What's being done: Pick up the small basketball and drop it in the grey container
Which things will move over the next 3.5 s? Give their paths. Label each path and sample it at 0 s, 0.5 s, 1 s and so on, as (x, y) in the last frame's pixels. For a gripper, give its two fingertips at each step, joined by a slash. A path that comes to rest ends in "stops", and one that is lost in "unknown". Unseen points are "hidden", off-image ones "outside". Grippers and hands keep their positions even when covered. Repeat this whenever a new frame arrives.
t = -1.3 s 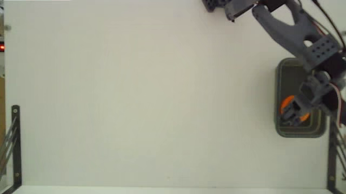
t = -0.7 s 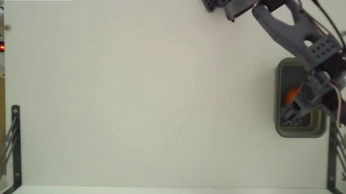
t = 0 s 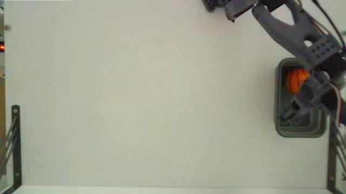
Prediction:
small orange basketball: (299, 81) (300, 89) (299, 99) stops
gripper: (319, 104)/(287, 63) (311, 103)/(282, 61) (292, 102)/(269, 58) (270, 97)/(255, 51) (249, 88)/(243, 42) (237, 81)/(236, 36) stops

